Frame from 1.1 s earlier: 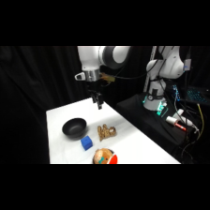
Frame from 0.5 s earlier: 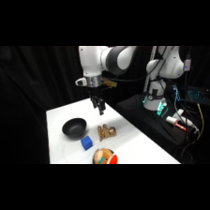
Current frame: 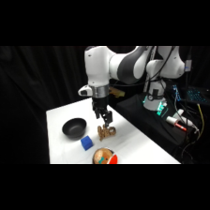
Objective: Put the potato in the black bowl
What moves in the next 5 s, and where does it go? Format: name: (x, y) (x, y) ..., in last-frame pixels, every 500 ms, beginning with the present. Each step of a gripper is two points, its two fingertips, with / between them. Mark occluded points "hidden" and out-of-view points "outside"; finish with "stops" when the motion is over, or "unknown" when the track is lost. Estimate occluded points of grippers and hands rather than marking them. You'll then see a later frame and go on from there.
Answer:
round brown plush toy with red hat: (105, 158) (105, 158) (105, 158) (104, 158) (104, 159) (101, 155) (97, 149) (89, 139) (70, 119) (72, 121) (74, 122)
black robot gripper: (107, 126)/(98, 118) (110, 142)/(98, 131) (112, 155)/(98, 143) (110, 158)/(100, 149) (108, 160)/(102, 154) (104, 155)/(100, 150) (100, 147)/(96, 143) (90, 136)/(87, 132) (70, 116)/(68, 113) (71, 118)/(70, 115) (73, 120)/(71, 117)

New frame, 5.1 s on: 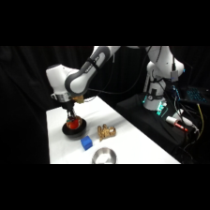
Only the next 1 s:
round brown plush toy with red hat: (74, 123) (75, 128) (75, 128)
black robot gripper: (73, 121)/(72, 118) (72, 123)/(69, 117) (70, 109)/(66, 102)

